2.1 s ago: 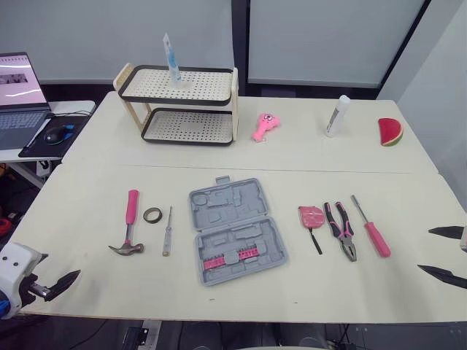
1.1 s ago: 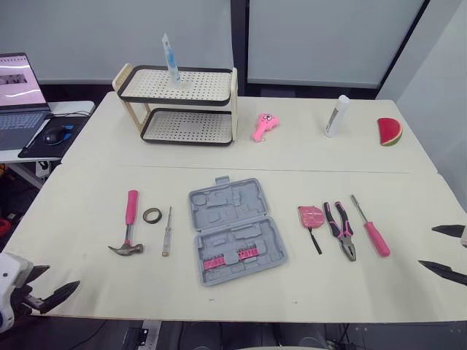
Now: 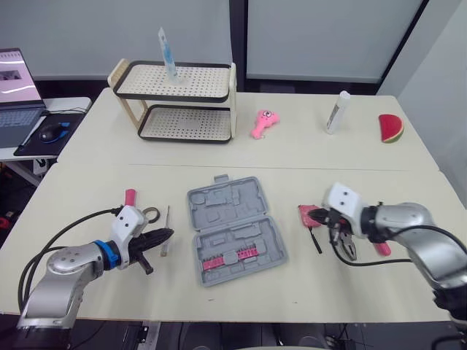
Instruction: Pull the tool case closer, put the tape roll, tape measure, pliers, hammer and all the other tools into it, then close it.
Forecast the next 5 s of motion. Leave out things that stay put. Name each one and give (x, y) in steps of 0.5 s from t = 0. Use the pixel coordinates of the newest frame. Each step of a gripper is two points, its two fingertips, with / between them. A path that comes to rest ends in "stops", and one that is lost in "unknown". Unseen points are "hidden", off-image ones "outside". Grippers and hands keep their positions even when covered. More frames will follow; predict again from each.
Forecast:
gray tool case: (236, 230) (236, 230) (236, 230) (237, 231) (243, 240) (256, 259) (258, 269) (258, 276) (258, 281) stops
left gripper: (172, 229)/(174, 231) (184, 235)/(187, 237) (192, 232)/(194, 234) (199, 229)/(201, 231) (205, 234)/(208, 236) (219, 248)/(221, 250) (221, 257)/(223, 259) (220, 264)/(223, 266) (214, 267)/(216, 269) (184, 253)/(187, 257) (154, 238)/(158, 244)
right gripper: (308, 212)/(307, 214) (285, 215)/(283, 217) (274, 213)/(273, 215) (270, 216)/(269, 218) (275, 229)/(274, 230) (293, 253)/(291, 254) (296, 263)/(295, 264) (297, 269)/(296, 270) (302, 272)/(302, 274) (330, 261)/(330, 263) (358, 250)/(358, 253)

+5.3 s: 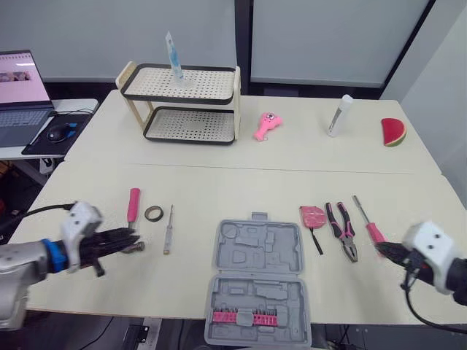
black tape roll: (153, 214) (153, 214) (153, 214) (153, 214) (153, 214) (153, 212) (155, 201) (187, 204) (217, 227) (223, 228) (232, 228)
left gripper: (136, 230)/(141, 236) (134, 223)/(140, 232) (132, 216)/(140, 227) (131, 209)/(139, 223) (147, 209)/(153, 225) (160, 209)/(166, 224) (160, 201)/(163, 208) (190, 206)/(192, 210) (220, 231)/(222, 235) (226, 231)/(228, 235) (235, 231)/(237, 235)
right gripper: (374, 244)/(374, 246) (345, 231)/(343, 246) (315, 218)/(311, 245) (286, 206)/(279, 244) (273, 211)/(265, 249) (271, 214)/(265, 254) (272, 215)/(265, 255) (280, 218)/(272, 257) (290, 219)/(280, 254) (289, 221)/(279, 256) (289, 223)/(278, 258)

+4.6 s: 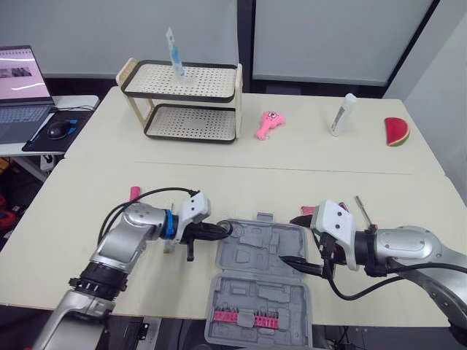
black tape roll: (224, 228) (233, 228) (235, 227) (234, 230) stops
left gripper: (228, 231)/(229, 235) (237, 231)/(239, 235) (239, 230)/(241, 234) (238, 232)/(239, 236) (236, 222)/(239, 237) (236, 217)/(240, 231) (240, 226)/(242, 229) (242, 230)/(243, 234) (241, 229)/(241, 237) (210, 231)/(215, 241) (135, 238)/(151, 250)
right gripper: (289, 222)/(279, 257) (289, 223)/(278, 258) (289, 222)/(278, 257) (289, 222)/(278, 257) (290, 223)/(279, 258) (290, 225)/(279, 259) (290, 225)/(279, 258) (290, 225)/(279, 258) (290, 225)/(279, 258) (313, 227)/(299, 258) (371, 234)/(350, 259)

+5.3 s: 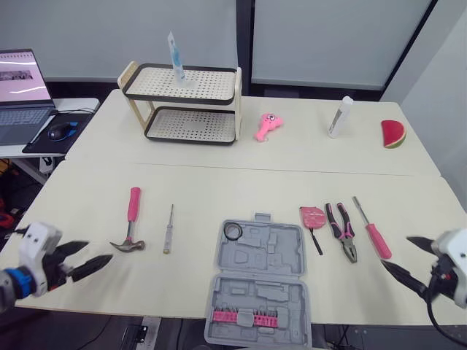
pink tape measure: (312, 219) (312, 219) (312, 219) (314, 221) (315, 222) (316, 224) (329, 263) (334, 288) (333, 292) stops
left gripper: (90, 242)/(113, 255) (74, 263)/(101, 275) (179, 228)/(187, 263) (196, 228)/(201, 266) (213, 229)/(216, 269) (230, 229)/(230, 272) (240, 246)/(235, 291) (248, 255)/(238, 303) (250, 254)/(241, 300) (251, 254)/(242, 300) (251, 256)/(242, 304)
right gripper: (406, 238)/(380, 260) (414, 247)/(390, 270) (346, 233)/(321, 252) (337, 234)/(320, 247) (329, 236)/(319, 242) (320, 238)/(317, 236) (338, 280)/(335, 279) (336, 305)/(333, 304) (335, 310)/(331, 311) (339, 318)/(328, 330) (346, 268)/(344, 308)

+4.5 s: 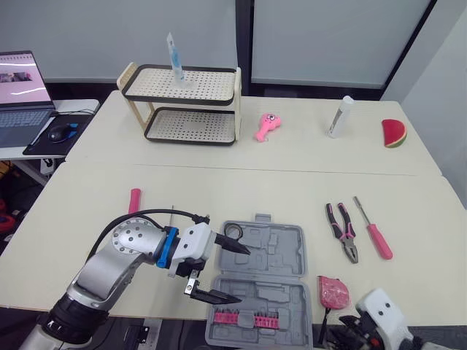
pink tape measure: (333, 295) (333, 295) (333, 295) (333, 295) (321, 277) (308, 259) (298, 245) (295, 244) (292, 244) stops
left gripper: (251, 254)/(242, 300) (251, 256)/(242, 304) (250, 262)/(239, 311) (250, 262)/(239, 311) (245, 247)/(239, 293) (241, 233)/(239, 275) (238, 222)/(240, 261) (239, 222)/(242, 262) stops
right gripper: (339, 318)/(328, 330) (346, 268)/(344, 308) (340, 275)/(341, 314) (330, 271)/(331, 309) (317, 256)/(318, 290) (304, 241)/(305, 271) (293, 228)/(294, 255) (290, 227)/(292, 252) (287, 227)/(289, 250) (286, 228)/(287, 247) (287, 235)/(288, 244)

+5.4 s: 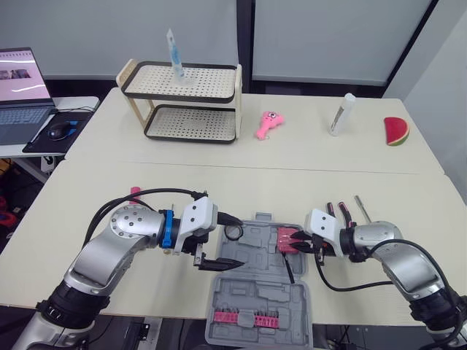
pink and black pliers: (342, 230) (342, 230) (342, 230) (342, 230) (342, 230) (342, 230) (342, 230) (342, 230) (342, 230) (336, 224) (325, 214)
left gripper: (244, 223)/(245, 263) (240, 224)/(242, 264) (185, 212)/(196, 242) (111, 234)/(134, 249) (113, 248)/(134, 265) (163, 238)/(171, 271) (208, 231)/(204, 277) (228, 230)/(218, 280) (232, 231)/(221, 282) (221, 232)/(211, 280) (206, 234)/(198, 279)
right gripper: (290, 236)/(289, 245) (292, 236)/(291, 244) (307, 223)/(303, 233) (380, 242)/(361, 257) (411, 258)/(382, 277) (393, 255)/(364, 275) (373, 253)/(345, 269) (356, 248)/(334, 250) (353, 244)/(340, 244) (348, 234)/(340, 239) (343, 221)/(333, 230)

